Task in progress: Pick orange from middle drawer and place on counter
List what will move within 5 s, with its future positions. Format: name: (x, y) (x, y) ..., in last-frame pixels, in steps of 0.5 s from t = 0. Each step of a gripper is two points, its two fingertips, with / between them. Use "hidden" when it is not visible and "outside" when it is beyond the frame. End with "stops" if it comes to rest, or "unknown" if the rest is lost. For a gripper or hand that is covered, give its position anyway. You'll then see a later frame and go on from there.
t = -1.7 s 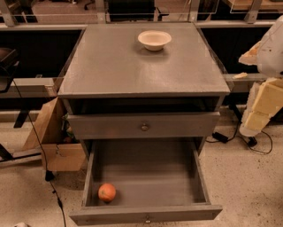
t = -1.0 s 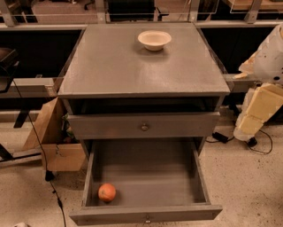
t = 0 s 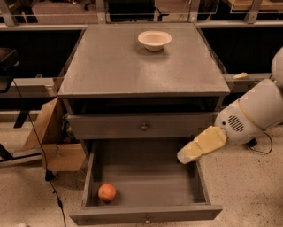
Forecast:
robot gripper: (181, 158)/(220, 118) (176, 154)/(216, 118) (165, 159)/(206, 129) (148, 169)/(188, 145) (124, 179)/(163, 160) (112, 173)/(147, 157) (104, 168)/(138, 155) (101, 166)/(134, 153) (98, 167)/(130, 151) (94, 172)/(124, 151) (93, 184)/(119, 158)

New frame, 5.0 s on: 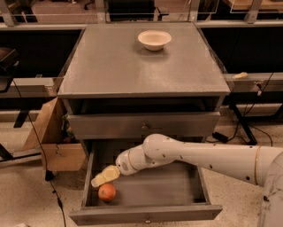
robot gripper: (93, 184)/(119, 158) (93, 188)/(119, 162) (93, 193)/(119, 165) (92, 193)/(115, 162) (92, 192)/(108, 157) (94, 194)/(105, 157) (96, 196)/(105, 159) (99, 200)/(107, 161) (100, 200)/(106, 166) (98, 194)/(102, 172) (97, 184)/(99, 176)

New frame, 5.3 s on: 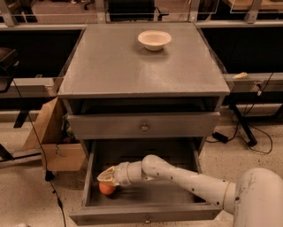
orange: (107, 186) (107, 187) (107, 192) (106, 192) (106, 192) (106, 191) (104, 187) (106, 183) (111, 179) (119, 171) (126, 163)
robot gripper: (98, 179)/(99, 177) (98, 184)/(101, 174) (100, 199)/(106, 166) (102, 203)/(110, 163) (104, 205)/(111, 166) (102, 203)/(110, 169) (96, 196)/(103, 176) (98, 190)/(105, 175) (103, 185)/(111, 171) (110, 177)/(119, 162) (118, 169)/(126, 154)

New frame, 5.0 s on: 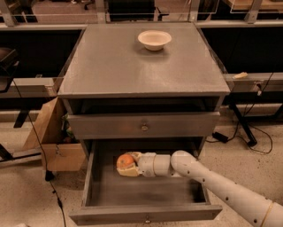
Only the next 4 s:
orange: (126, 163) (129, 155) (137, 145) (138, 124) (128, 92) (119, 66) (113, 58) (116, 61) (116, 61)
robot gripper: (118, 169)/(126, 154) (122, 163)/(127, 145) (130, 156)/(133, 135) (129, 136)/(135, 112) (117, 104)/(128, 80) (107, 76)/(121, 56) (102, 65)/(116, 50) (104, 66)/(118, 53) (105, 67)/(119, 54)

